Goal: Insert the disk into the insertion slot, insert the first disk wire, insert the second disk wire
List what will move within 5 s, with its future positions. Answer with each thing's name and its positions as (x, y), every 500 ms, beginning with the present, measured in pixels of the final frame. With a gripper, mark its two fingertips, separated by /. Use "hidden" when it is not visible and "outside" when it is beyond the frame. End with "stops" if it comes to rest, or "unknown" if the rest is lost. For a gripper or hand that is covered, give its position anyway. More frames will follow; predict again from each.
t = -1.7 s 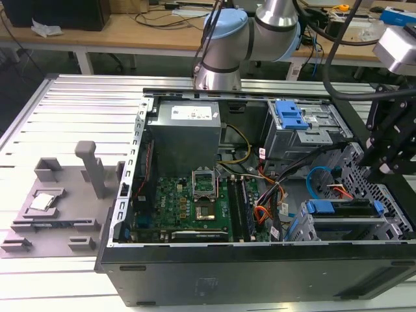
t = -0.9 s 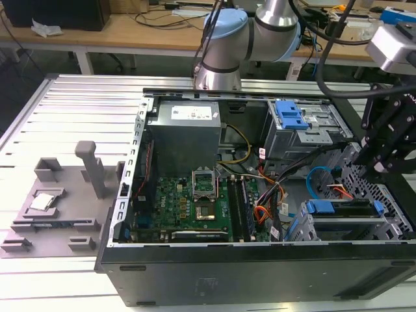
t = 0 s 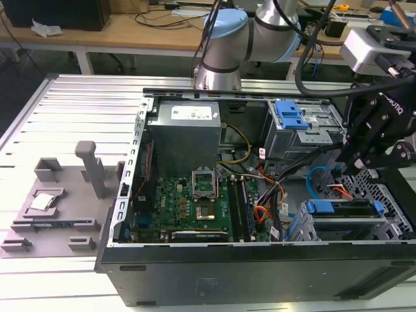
gripper: (343, 162)/(349, 174) (339, 163)/(345, 174) (335, 164)/(341, 176) (332, 166)/(339, 177) (331, 168)/(338, 179) (331, 169)/(338, 179) (335, 174)/(335, 174) (335, 175)/(335, 175) (333, 172)/(338, 180) stops

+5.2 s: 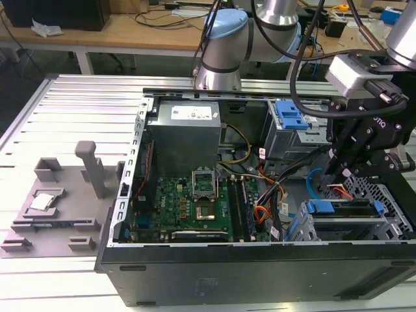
blue SATA data cable: (318, 179) (318, 179) (318, 179) (319, 179) (319, 179) (320, 181) (321, 182) (322, 183) (324, 184) stops
gripper: (332, 175)/(337, 183) (331, 176)/(337, 184) (333, 178)/(335, 181) (332, 178)/(335, 182) (333, 179)/(335, 182) (335, 183)/(337, 187) (337, 188)/(339, 191) (337, 192)/(340, 196) (337, 194)/(339, 197) (343, 195)/(344, 199) (347, 197)/(349, 201)

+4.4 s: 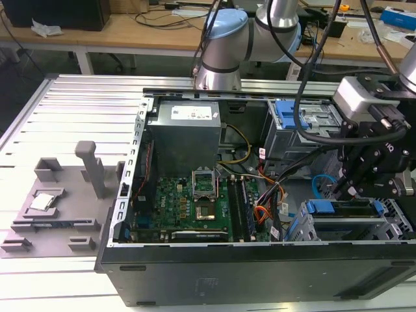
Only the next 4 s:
gripper: (342, 195)/(344, 198) (346, 197)/(348, 200) (347, 199)/(349, 203) (346, 197)/(348, 201) (347, 200)/(349, 204) (347, 202)/(348, 206) (346, 203)/(348, 207) (348, 198)/(352, 206) (352, 193)/(356, 201)

